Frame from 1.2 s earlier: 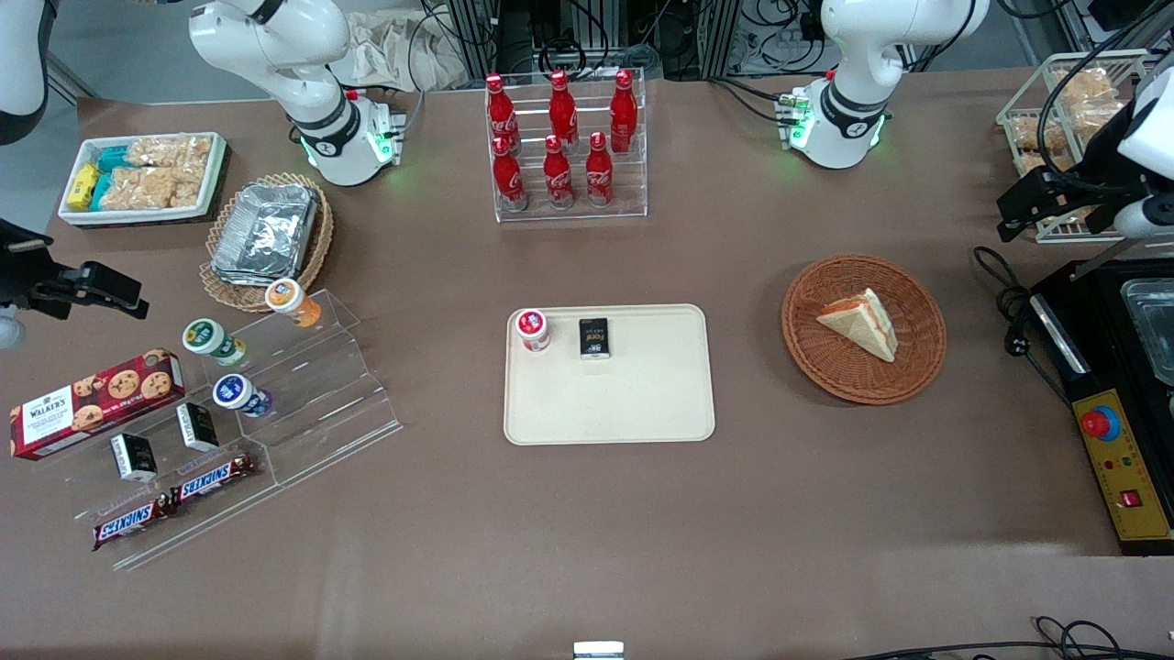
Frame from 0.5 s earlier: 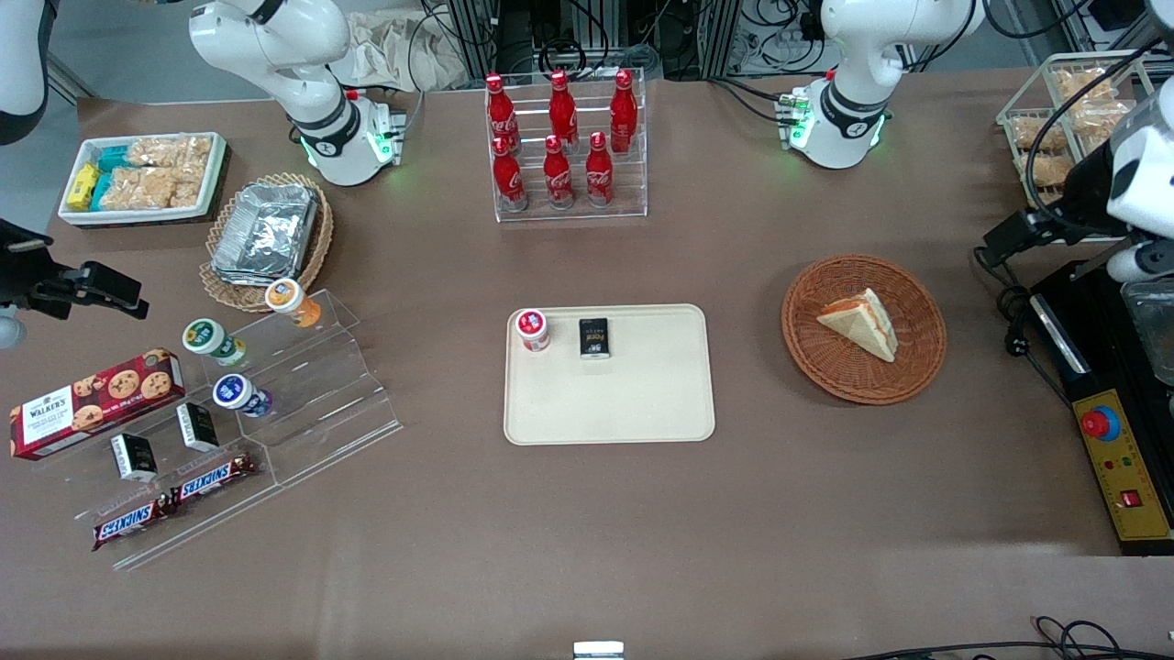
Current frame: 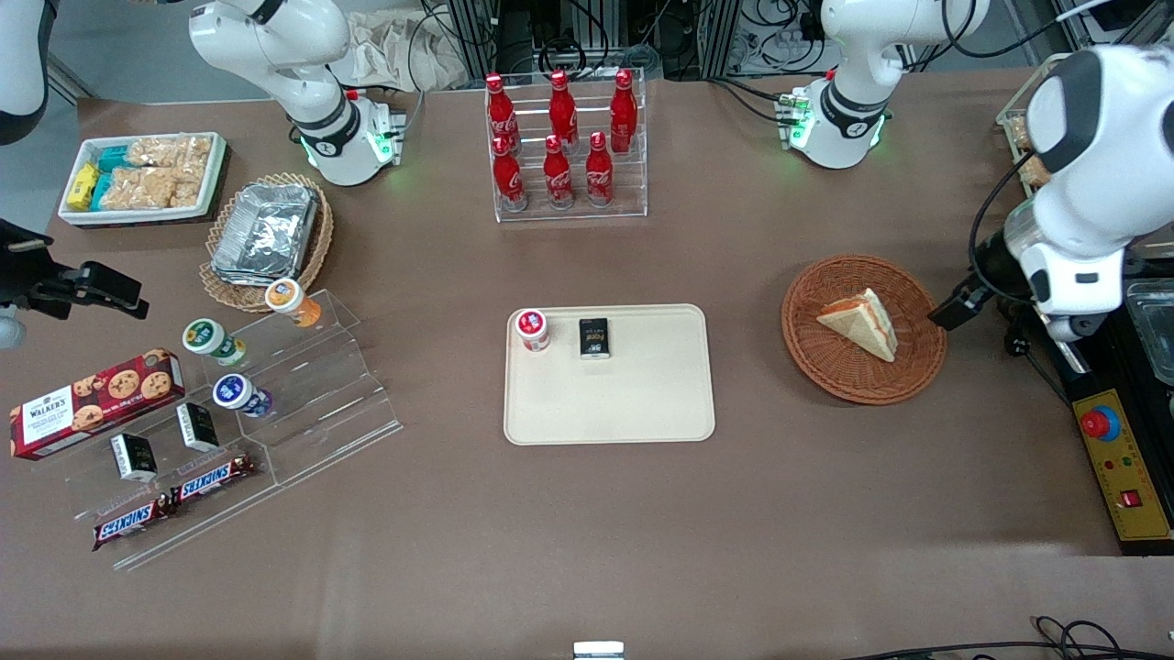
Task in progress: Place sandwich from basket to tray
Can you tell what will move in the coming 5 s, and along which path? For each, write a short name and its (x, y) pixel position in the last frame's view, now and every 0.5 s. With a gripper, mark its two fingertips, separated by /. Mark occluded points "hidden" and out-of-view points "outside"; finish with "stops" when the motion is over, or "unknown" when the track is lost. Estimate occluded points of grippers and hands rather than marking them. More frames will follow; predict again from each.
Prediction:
triangular sandwich: (860, 325) (860, 325) (860, 325) (860, 325) (858, 329) (848, 336) (830, 342) (813, 347) (761, 359) (700, 367) (680, 367)
gripper: (936, 322)/(971, 278) (894, 333)/(918, 290) (878, 341)/(897, 299) (864, 335)/(882, 296) (846, 328)/(856, 311) (859, 331)/(865, 322) (892, 332)/(902, 323) (822, 327)/(836, 320) (747, 334)/(761, 331) (681, 339)/(694, 339) (673, 347)/(685, 348)

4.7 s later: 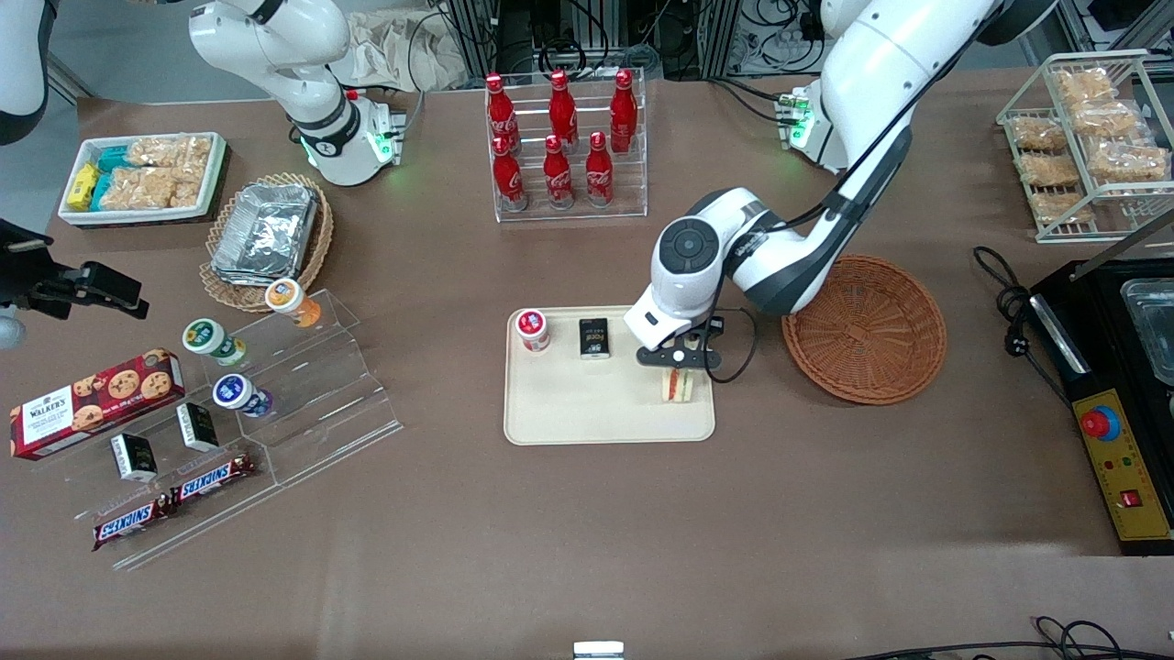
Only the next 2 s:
gripper: (671, 342)/(684, 342) (673, 348)/(685, 349) (670, 366)/(714, 359) (765, 356)/(818, 329) (952, 286)/(1006, 257)

